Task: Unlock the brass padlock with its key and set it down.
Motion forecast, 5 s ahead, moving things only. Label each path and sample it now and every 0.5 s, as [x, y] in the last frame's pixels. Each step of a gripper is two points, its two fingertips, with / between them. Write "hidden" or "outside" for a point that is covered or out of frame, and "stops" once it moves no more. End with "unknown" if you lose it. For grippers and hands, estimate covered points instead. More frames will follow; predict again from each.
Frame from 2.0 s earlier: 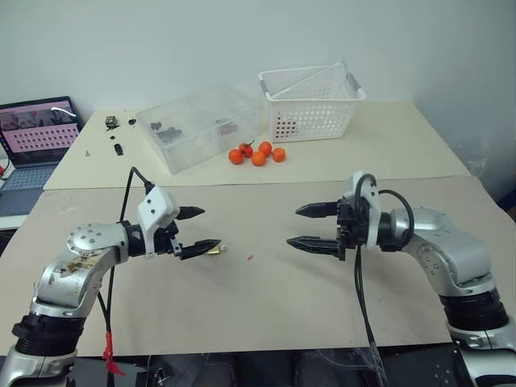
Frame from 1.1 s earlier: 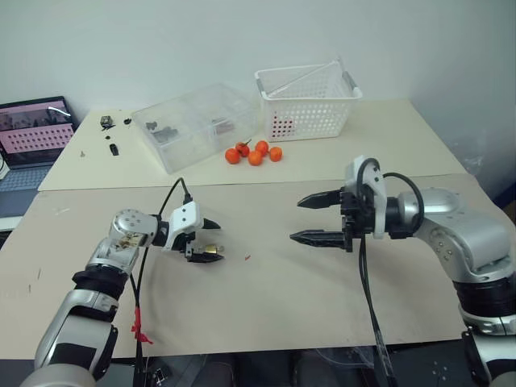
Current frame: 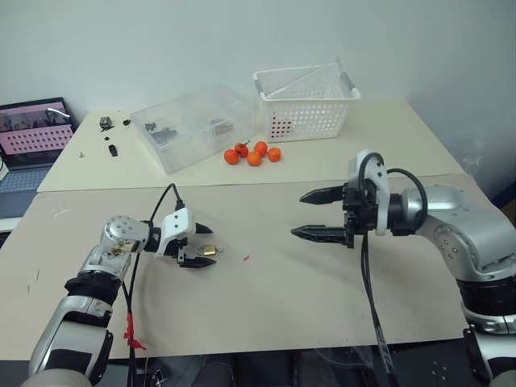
brass padlock: [210, 250] [210, 251] [235, 225] [256, 212] [261, 226] [261, 235] [262, 236] [264, 235] [265, 233] [267, 233] [269, 235]
small silver key: [223, 248] [222, 250] [248, 227] [268, 213] [274, 228] [273, 240] [275, 241] [277, 239] [279, 237] stops
left gripper: [213, 232]/[217, 261] [216, 244]/[218, 258] [239, 221]/[244, 231] [262, 210]/[265, 219] [268, 223]/[271, 235] [268, 234]/[269, 247] [270, 235]/[270, 248] [272, 233]/[272, 246] [273, 231]/[273, 244] stops
right gripper: [299, 200]/[290, 231] [300, 199]/[292, 231] [308, 198]/[300, 233] [310, 191]/[304, 230] [281, 205]/[279, 248] [277, 217]/[276, 252] [276, 229]/[275, 245] [276, 237]/[275, 240] [277, 235]/[277, 238] [280, 222]/[278, 245] [280, 224]/[279, 248]

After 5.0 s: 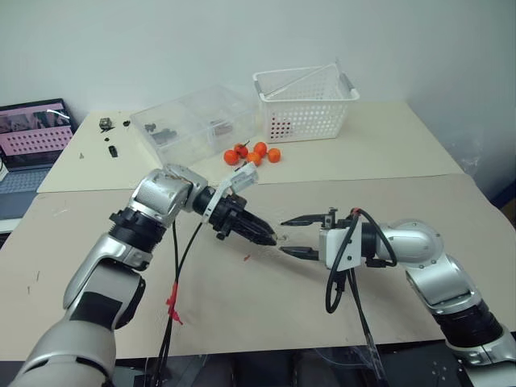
small silver key: [283, 238] [287, 234] [290, 236] stops
left gripper: [275, 233]/[277, 244] [280, 231]/[281, 240] [283, 233]/[284, 244] [283, 230]/[285, 241] [284, 227]/[287, 238] [284, 227]/[287, 238] [284, 231]/[285, 242] [284, 231]/[285, 242] [284, 230]/[286, 241] [284, 229]/[286, 239] [285, 225]/[286, 238]
right gripper: [280, 224]/[279, 248] [281, 223]/[280, 246] [283, 219]/[281, 244] [282, 223]/[280, 242] [282, 227]/[279, 240] [281, 228]/[279, 239] [278, 219]/[275, 246] [284, 219]/[280, 249] [284, 225]/[281, 245] [284, 230]/[283, 240] [284, 229]/[283, 239]

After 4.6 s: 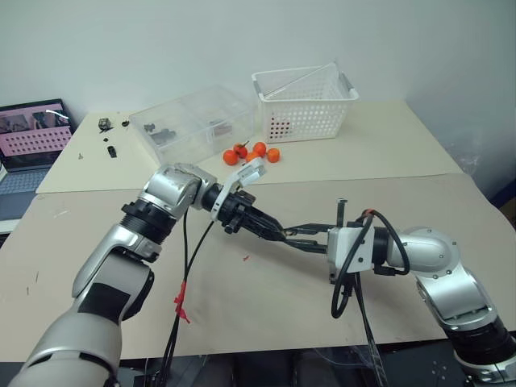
brass padlock: [278, 231] [277, 230] [277, 229] [276, 226] [277, 222] [278, 220] [279, 212] [277, 210] [275, 213] [269, 219] [257, 238]
small silver key: [293, 234] [292, 233] [292, 232] [293, 228] [295, 224] [295, 221] [296, 212] [295, 210] [292, 213] [285, 219] [271, 235]
left gripper: [284, 229]/[286, 239] [285, 225]/[285, 238] [286, 220]/[285, 236] [276, 209]/[274, 219] [268, 219]/[266, 223] [272, 218]/[271, 223] [273, 215]/[272, 219] [265, 213]/[263, 216] [246, 206]/[247, 218] [226, 192]/[231, 226] [219, 177]/[230, 210]
right gripper: [284, 230]/[283, 240] [283, 228]/[283, 238] [283, 227]/[283, 237] [286, 223]/[284, 232] [288, 218]/[286, 228] [288, 216]/[286, 225] [289, 207]/[287, 216] [287, 206]/[285, 214] [285, 208]/[283, 217] [279, 214]/[277, 222] [265, 232]/[265, 239]

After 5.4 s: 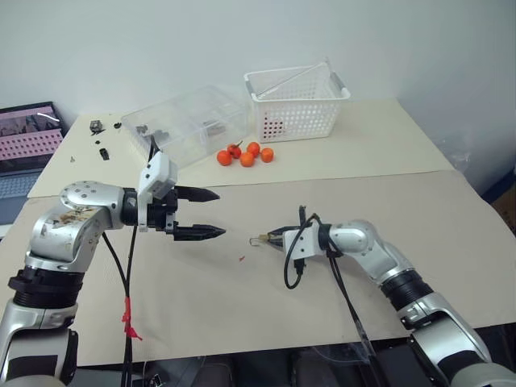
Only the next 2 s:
left gripper: [220, 198]/[227, 231] [223, 199]/[229, 233] [227, 200]/[232, 234] [231, 206]/[235, 240] [223, 189]/[232, 224]
right gripper: [268, 234]/[267, 241] [267, 235]/[266, 242] [273, 230]/[275, 264] [300, 231]/[299, 268] [334, 204]/[328, 236]

